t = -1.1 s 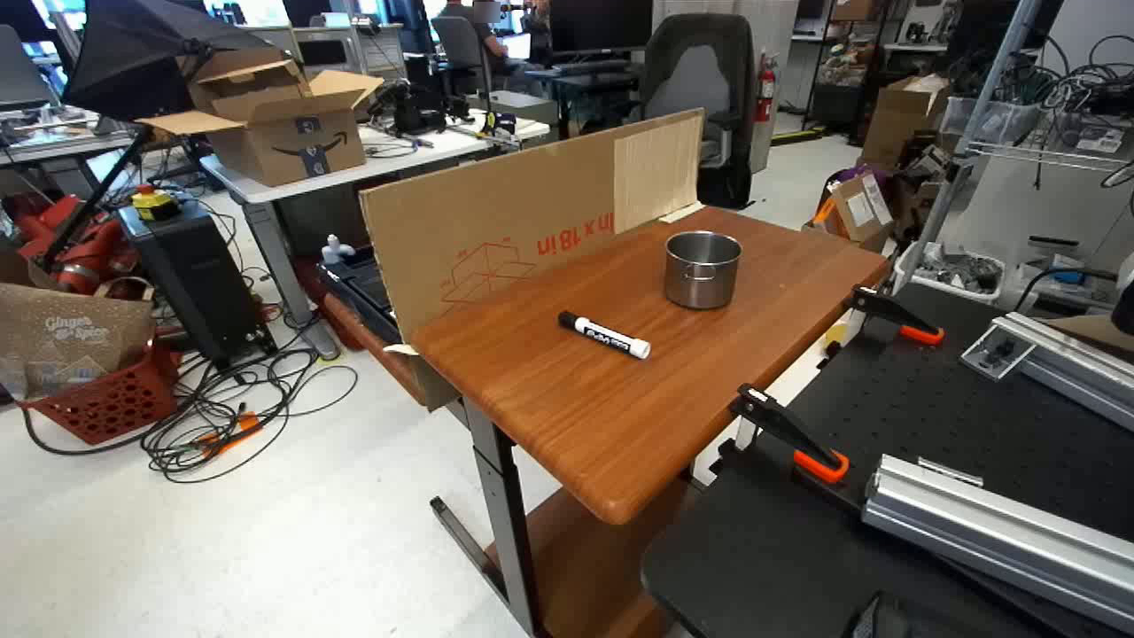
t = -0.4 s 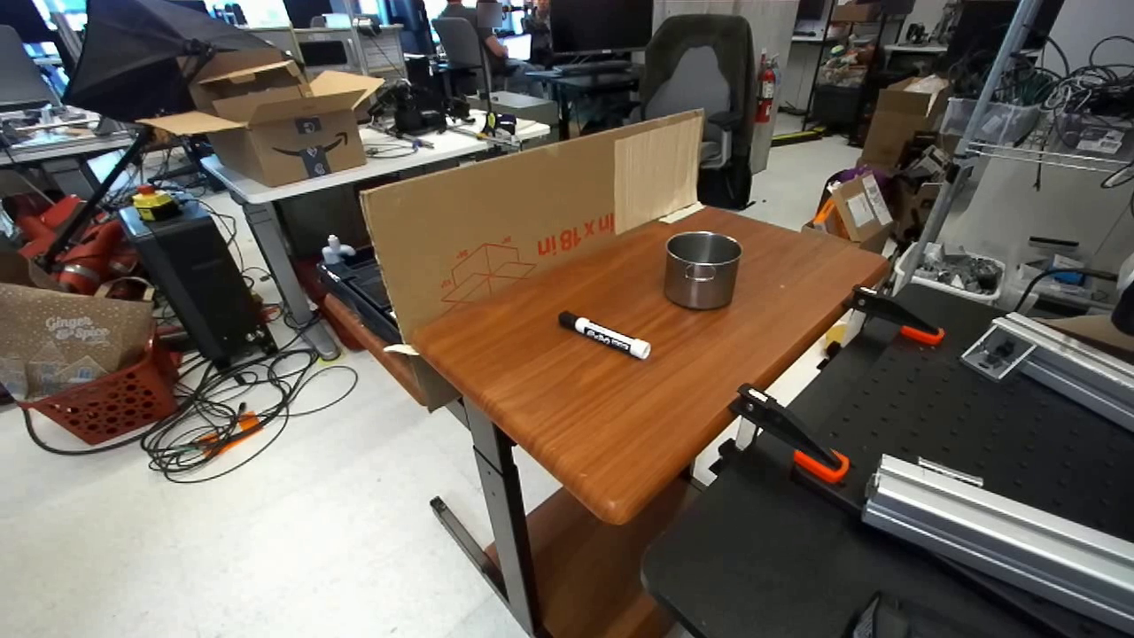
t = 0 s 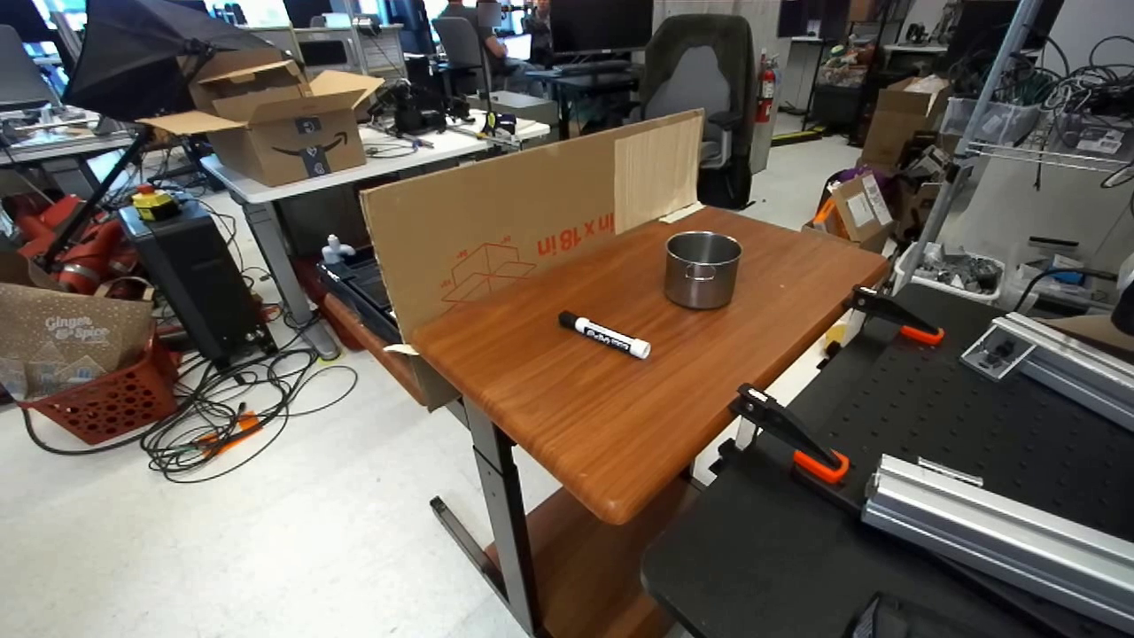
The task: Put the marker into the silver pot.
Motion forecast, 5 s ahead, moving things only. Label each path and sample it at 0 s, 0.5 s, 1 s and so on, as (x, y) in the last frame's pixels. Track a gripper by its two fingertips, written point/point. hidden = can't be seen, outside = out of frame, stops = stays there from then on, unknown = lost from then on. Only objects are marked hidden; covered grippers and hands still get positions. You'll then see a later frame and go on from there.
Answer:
white Expo marker with black cap: (604, 335) (604, 335) (604, 335) (604, 335) (604, 335) (603, 336) (601, 338) (598, 314) (619, 251) (655, 203) (674, 196)
gripper: (832, 36)/(797, 35) (713, 116)/(662, 128) (656, 211)/(603, 232) (627, 282)/(573, 309) (611, 301)/(558, 331) (598, 317)/(555, 345) (579, 322)/(566, 330) (572, 305)/(561, 312) (588, 231)/(577, 238) (635, 170)/(623, 177) (670, 144)/(657, 149)

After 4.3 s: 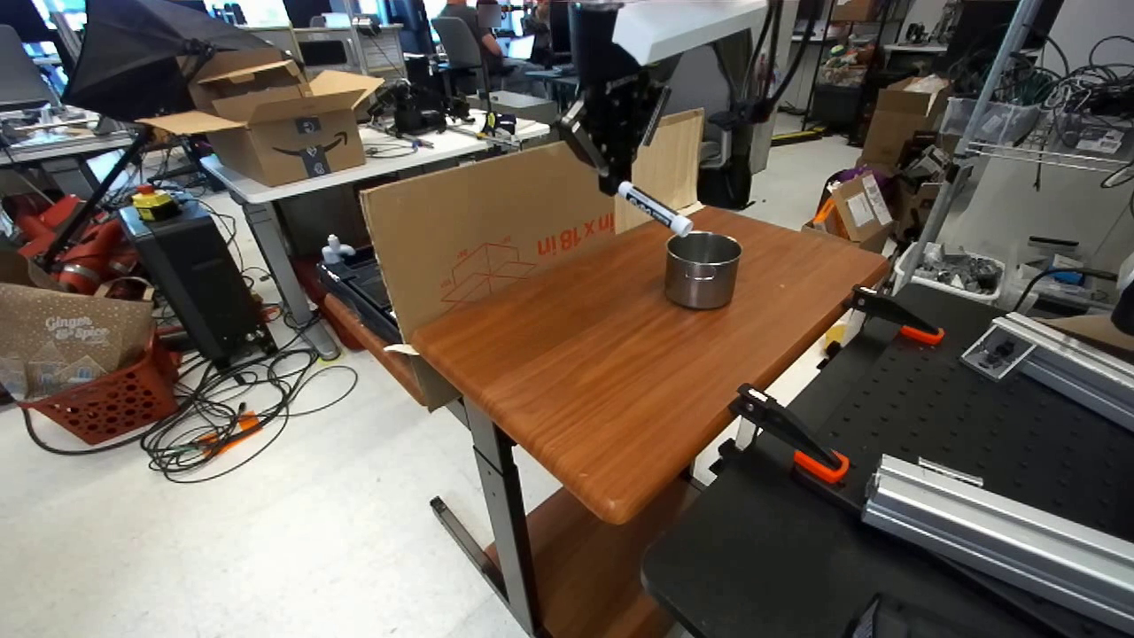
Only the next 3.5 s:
white Expo marker with black cap: (649, 206) (668, 198) (687, 191) (697, 214) (698, 240) (697, 250) stops
gripper: (621, 185)/(609, 191) (658, 150)/(645, 155) (679, 145)/(666, 149) (686, 181)/(673, 186) (680, 215)/(668, 221) (688, 217)/(648, 235) (692, 205)/(636, 233) (694, 160)/(636, 188)

